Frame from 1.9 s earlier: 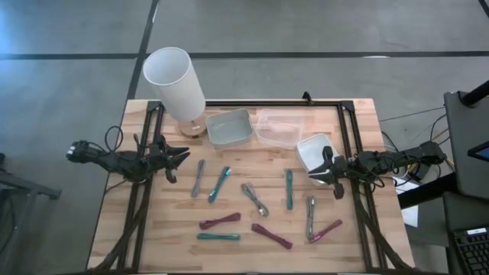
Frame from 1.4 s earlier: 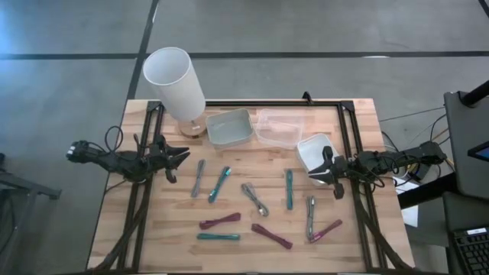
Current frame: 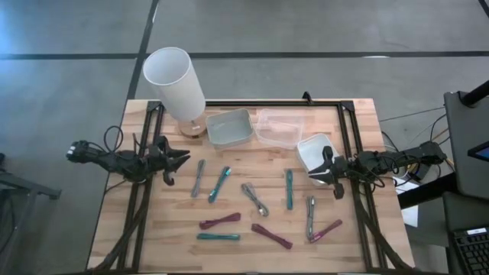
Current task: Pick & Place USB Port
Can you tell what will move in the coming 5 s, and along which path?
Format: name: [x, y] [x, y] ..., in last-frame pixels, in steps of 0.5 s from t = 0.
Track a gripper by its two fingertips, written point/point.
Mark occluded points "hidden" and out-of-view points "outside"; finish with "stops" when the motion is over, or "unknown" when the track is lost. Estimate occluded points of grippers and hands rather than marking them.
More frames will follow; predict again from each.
teal coiled USB cable: [219, 184] [219, 184] [219, 184] [219, 184] [219, 183] [219, 183] [219, 182] [227, 174] [232, 143] [231, 131] [231, 132]
robot's left gripper: [189, 153]/[190, 157] [192, 152]/[193, 160] [203, 156]/[204, 164] [213, 165]/[216, 173] [220, 172]/[224, 179] [219, 177]/[224, 184] [221, 177]/[223, 180] [232, 169]/[232, 170] [235, 140]/[235, 141] [234, 129]/[234, 130] [238, 126]/[238, 127]
robot's right gripper: [309, 176]/[308, 174] [311, 172]/[310, 170] [313, 162]/[313, 158] [292, 167]/[293, 159] [279, 171]/[280, 161] [272, 173]/[272, 163] stops

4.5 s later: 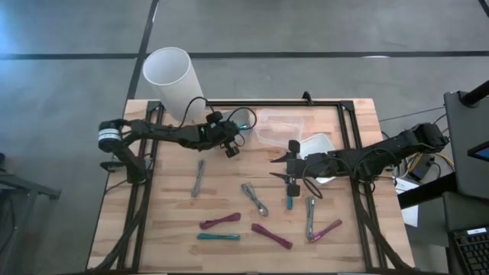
robot's left gripper: [234, 130]/[234, 130] [238, 126]/[238, 127] [237, 130]/[238, 131] [237, 130]/[237, 132] [237, 127]/[239, 132] [240, 129]/[241, 135] [230, 145]/[232, 151] [224, 156]/[226, 162] [229, 168]/[230, 174] stops
robot's right gripper: [270, 173]/[270, 163] [270, 172]/[270, 163] [270, 172]/[270, 163] [270, 172]/[270, 162] [270, 172]/[270, 162] [271, 173]/[272, 163] [273, 173]/[274, 164] [274, 173]/[276, 165] [282, 175]/[285, 170] [285, 179]/[290, 174] [285, 184]/[291, 179]

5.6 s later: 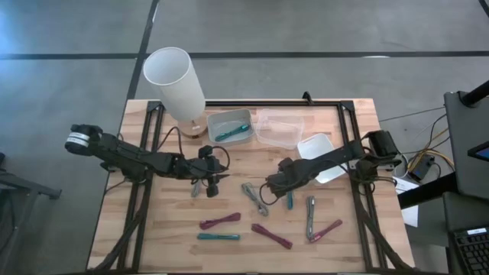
teal coiled USB cable: [290, 189] [287, 188] [289, 188] [275, 173] [263, 162] [249, 163] [239, 163] [239, 163] [238, 163] [232, 152] [233, 133]
robot's left gripper: [228, 168]/[229, 174] [228, 168]/[229, 174] [228, 168]/[229, 174] [230, 167]/[232, 173] [231, 165]/[232, 171] [239, 163]/[241, 169] [241, 161]/[243, 170] [241, 161]/[241, 162] [240, 161]/[241, 162] [237, 154]/[237, 155] [236, 128]/[236, 129]
robot's right gripper: [289, 183]/[295, 179] [286, 182]/[291, 179] [285, 182]/[285, 182] [268, 169]/[268, 169] [258, 158]/[258, 158] [246, 159]/[246, 159] [235, 160]/[235, 159] [235, 159]/[235, 159] [236, 164]/[238, 160] [247, 164]/[250, 156] [263, 164]/[265, 158]

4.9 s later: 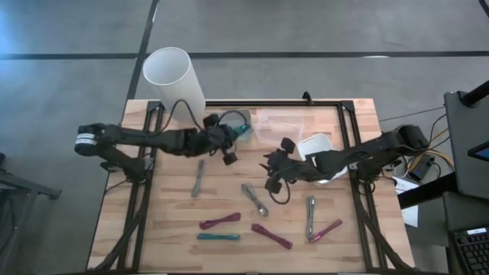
teal coiled USB cable: [233, 134] [231, 126] [231, 125] hidden hidden hidden hidden hidden [227, 123] stops
robot's left gripper: [237, 133]/[237, 134] [234, 126]/[234, 127] [233, 128]/[234, 129] [231, 130]/[231, 131] [231, 130]/[231, 131] [230, 128]/[232, 133] [228, 126]/[230, 131] [230, 128]/[230, 129] [230, 138]/[230, 139] [225, 158]/[225, 160] [228, 180]/[228, 184]

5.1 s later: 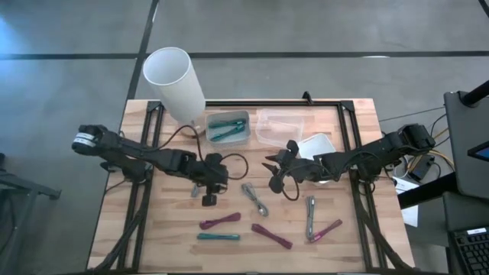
teal coiled USB cable: [219, 237] [219, 237] [219, 237] [219, 237] [219, 237] [218, 237] [218, 237] [219, 231] [225, 212] [230, 193] [234, 181]
robot's left gripper: [228, 183]/[227, 188] [225, 203]/[224, 207] [218, 225]/[216, 229] [221, 232]/[220, 237] [220, 230]/[218, 238] [219, 231]/[217, 241] [218, 233]/[216, 242] [217, 234]/[216, 238] [223, 242]/[222, 243] [230, 203]/[230, 204] [235, 162]/[235, 162]

